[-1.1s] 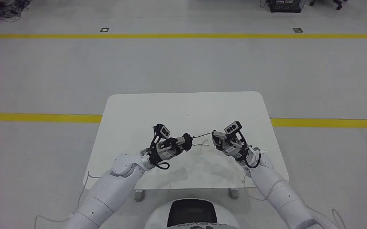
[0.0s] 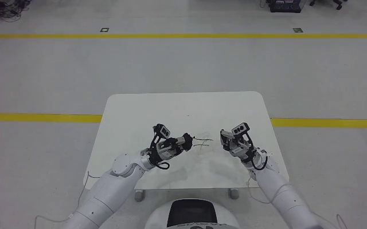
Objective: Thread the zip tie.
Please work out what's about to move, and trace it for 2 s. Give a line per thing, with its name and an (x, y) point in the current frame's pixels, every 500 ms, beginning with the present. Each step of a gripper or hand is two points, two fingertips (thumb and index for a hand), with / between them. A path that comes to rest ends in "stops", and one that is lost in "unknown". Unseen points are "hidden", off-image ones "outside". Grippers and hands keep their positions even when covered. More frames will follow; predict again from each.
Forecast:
hand on the right: (221, 132)/(222, 131) (225, 137)/(223, 133) (228, 139)/(224, 134) stops
robot's right gripper: (220, 131)/(220, 131) (236, 125)/(217, 136) (251, 121)/(221, 135) stops

